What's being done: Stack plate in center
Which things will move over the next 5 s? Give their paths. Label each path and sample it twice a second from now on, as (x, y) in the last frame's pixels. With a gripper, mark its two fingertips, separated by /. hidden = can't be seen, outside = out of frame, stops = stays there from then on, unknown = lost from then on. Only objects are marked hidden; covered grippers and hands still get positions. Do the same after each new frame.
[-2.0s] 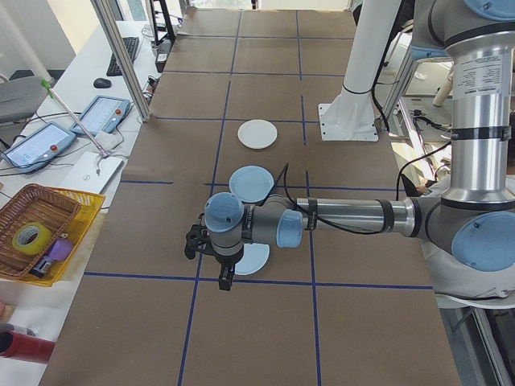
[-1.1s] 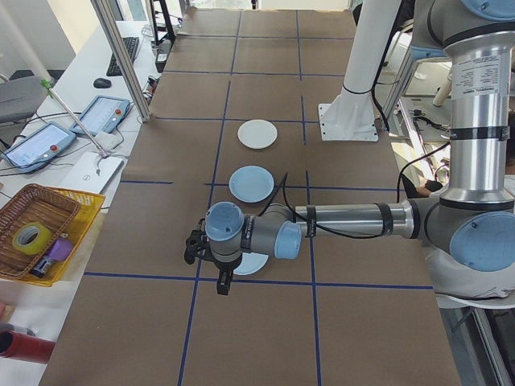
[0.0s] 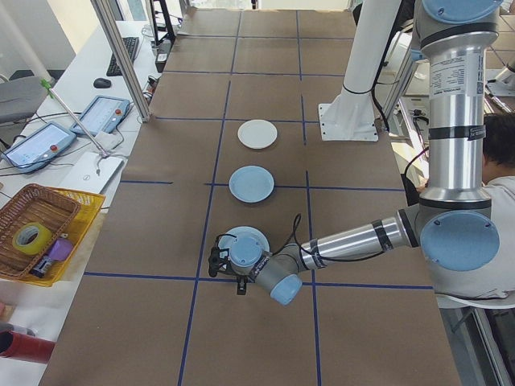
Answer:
light blue plate: (244, 251) (244, 251) (242, 240) (240, 224) (238, 208) (242, 195) (249, 185) stops
robot gripper: (241, 294)/(241, 281) (243, 291)/(243, 281) (243, 279)/(243, 270) (242, 262)/(241, 253) (241, 244)/(240, 237) (236, 226)/(235, 218) (230, 207)/(229, 198) (226, 187)/(225, 178) (223, 167)/(222, 158) (227, 156)/(226, 147) (238, 151)/(236, 143)

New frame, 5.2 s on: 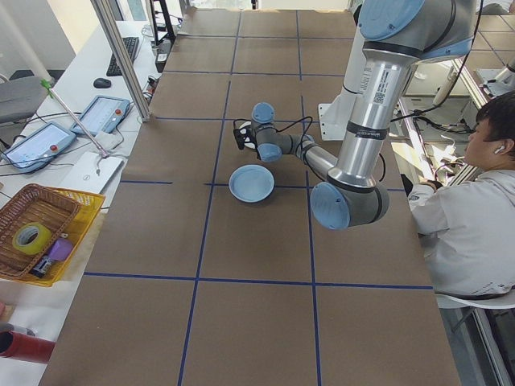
white plate: (257, 133) (257, 133) (258, 133) (258, 130) (259, 128) (258, 138) (257, 154) (256, 171) (254, 178) stops
robot gripper: (241, 150)/(240, 142) (246, 148)/(245, 141) (249, 147)/(247, 140) (247, 145)/(245, 139) (245, 144)/(243, 137) (240, 155)/(239, 149) (234, 174)/(233, 168) (229, 193)/(228, 187) (225, 201)/(224, 194) (221, 214)/(221, 206) (217, 250)/(219, 242)

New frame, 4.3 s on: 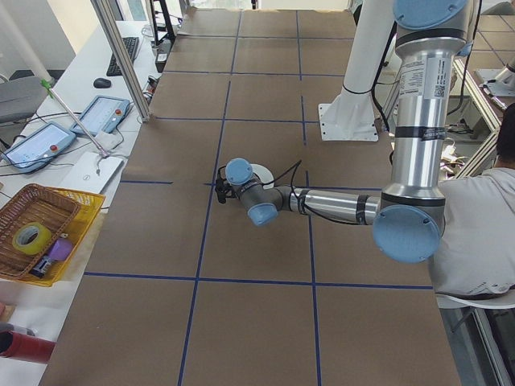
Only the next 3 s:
robot gripper: (223, 203)/(221, 195) (218, 239)/(219, 231) (215, 271)/(218, 264) (222, 276)/(225, 269) (226, 279)/(229, 272) stops

